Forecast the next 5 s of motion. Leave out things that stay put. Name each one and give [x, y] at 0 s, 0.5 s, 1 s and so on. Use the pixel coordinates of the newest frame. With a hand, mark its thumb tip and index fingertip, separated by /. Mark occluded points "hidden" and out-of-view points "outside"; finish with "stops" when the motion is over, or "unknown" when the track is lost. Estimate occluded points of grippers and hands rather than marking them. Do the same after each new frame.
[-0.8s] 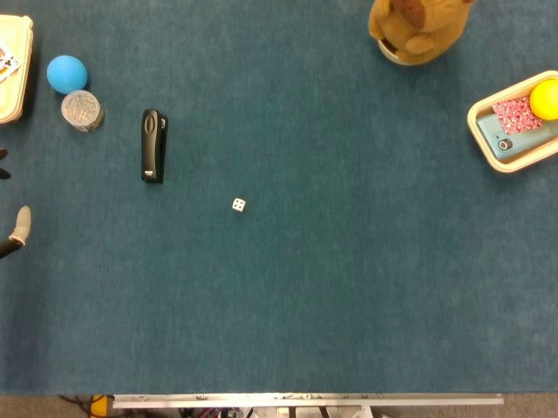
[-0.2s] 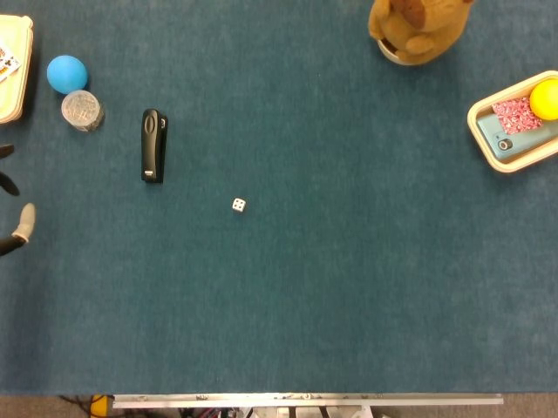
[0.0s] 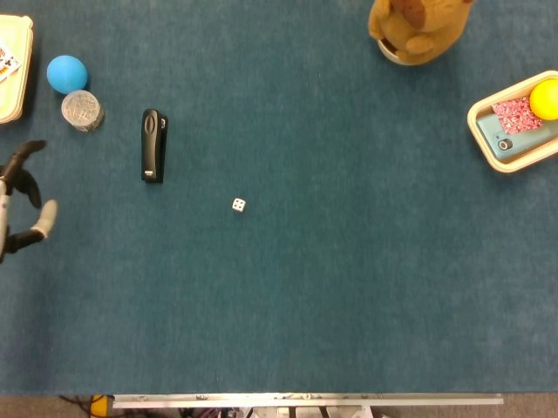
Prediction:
small white die: [239, 206] [239, 206] [239, 206] [239, 206] [239, 206] [240, 201] [240, 196] [240, 194] [238, 190] [236, 184] [237, 185]
five-fingered robot hand: [51, 202]/[44, 144] [110, 231]/[122, 174] [163, 256]/[184, 199] [202, 267]/[221, 211] [223, 266]/[240, 212] [227, 256]/[242, 204] [227, 249]/[241, 196] [229, 251]/[243, 200] [232, 248]/[244, 197] [230, 239]/[240, 187] [223, 236]/[235, 185]

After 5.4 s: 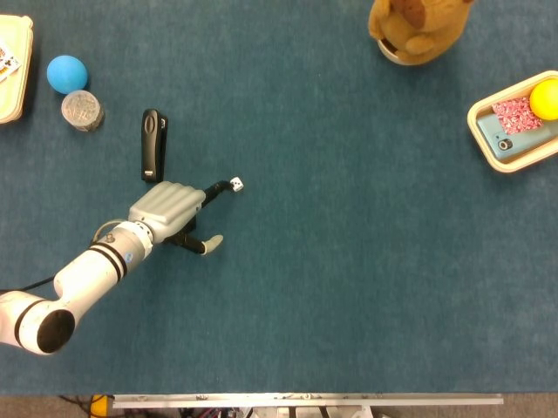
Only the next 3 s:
five-fingered robot hand: [221, 237]/[232, 185] [218, 237]/[227, 185] [220, 242]/[228, 192] [227, 239]/[238, 188] [234, 234]/[246, 184] [231, 225]/[241, 174] [222, 218]/[230, 164]

